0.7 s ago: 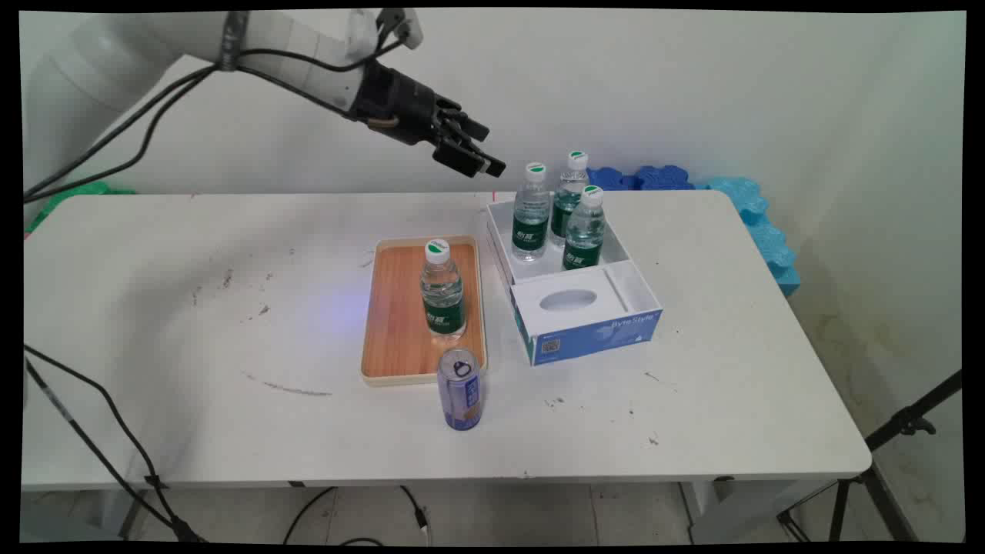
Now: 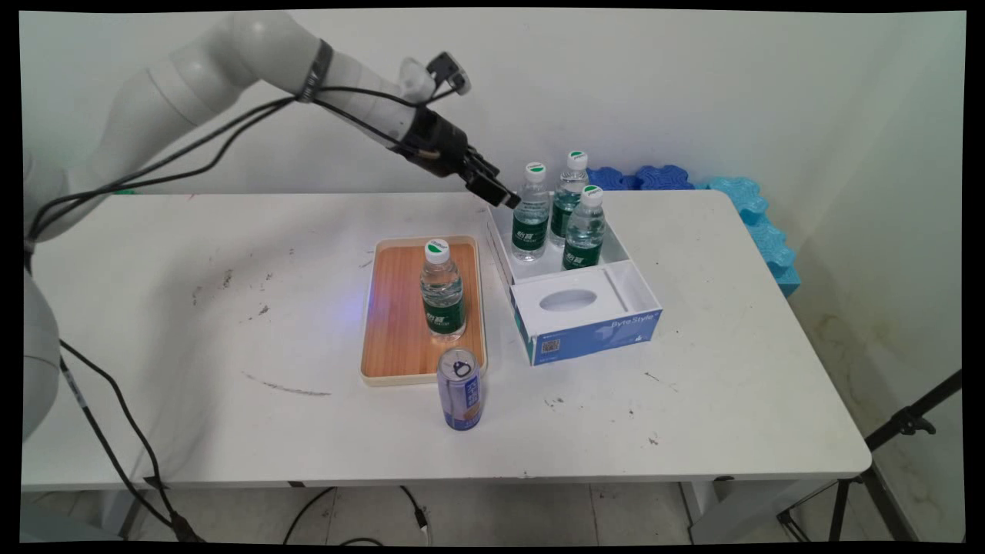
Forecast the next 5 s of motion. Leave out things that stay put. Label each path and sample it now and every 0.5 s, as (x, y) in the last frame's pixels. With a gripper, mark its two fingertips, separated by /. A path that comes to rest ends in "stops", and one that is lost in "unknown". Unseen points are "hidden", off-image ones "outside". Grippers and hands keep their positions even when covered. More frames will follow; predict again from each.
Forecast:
water bottle with green label: (531, 215) (531, 215) (531, 214) (531, 210) (503, 184) (469, 151) (434, 187) (400, 227) (372, 264) (384, 281) (392, 294)
black robot gripper: (517, 203)/(499, 174) (533, 214)/(514, 183) (543, 219)/(525, 188) (544, 215)/(529, 189) (517, 188)/(502, 160) (482, 155)/(467, 123) (448, 192)/(435, 159) (413, 235)/(403, 201) (385, 275)/(377, 239) (397, 292)/(388, 256) (405, 305)/(397, 268)

